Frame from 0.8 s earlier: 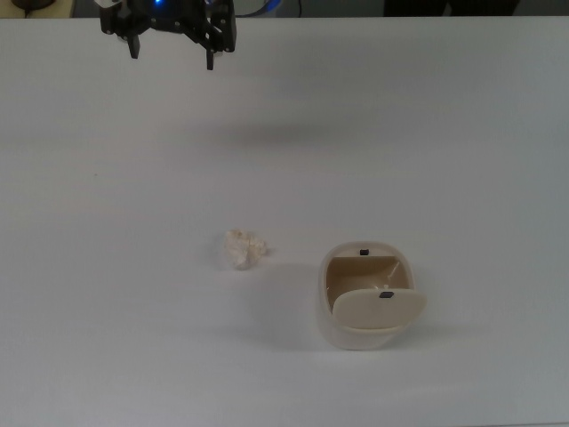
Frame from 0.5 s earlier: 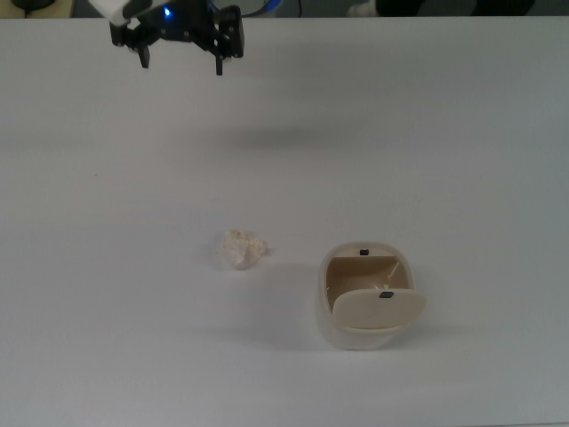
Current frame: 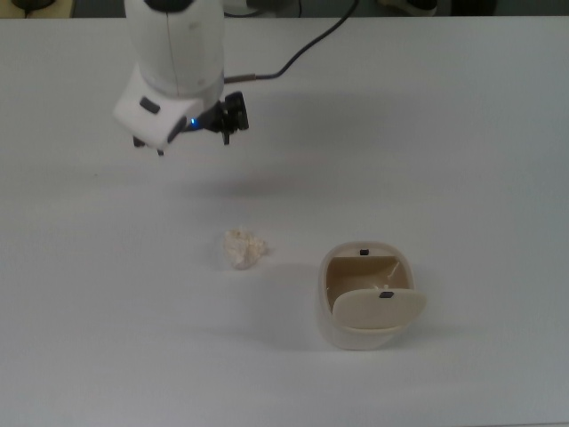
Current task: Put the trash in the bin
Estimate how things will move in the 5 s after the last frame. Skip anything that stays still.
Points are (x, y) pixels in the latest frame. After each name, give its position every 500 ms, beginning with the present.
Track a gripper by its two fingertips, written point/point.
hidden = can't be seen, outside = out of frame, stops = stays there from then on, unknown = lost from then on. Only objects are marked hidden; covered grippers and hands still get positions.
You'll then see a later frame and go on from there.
crumpled white paper ball: (244, 249) (244, 249) (247, 250) (249, 248) (263, 234) (344, 239) (372, 277) (346, 291) stops
gripper: (164, 149)/(223, 140) (191, 230)/(237, 218) (223, 246)/(247, 240) (234, 250)/(235, 250) (233, 225)/(234, 225) (330, 233)/(331, 233) (361, 267)/(374, 263) (297, 253)/(344, 241) (209, 103)/(280, 90) (158, 26)/(230, 27) (144, 31)/(216, 35)

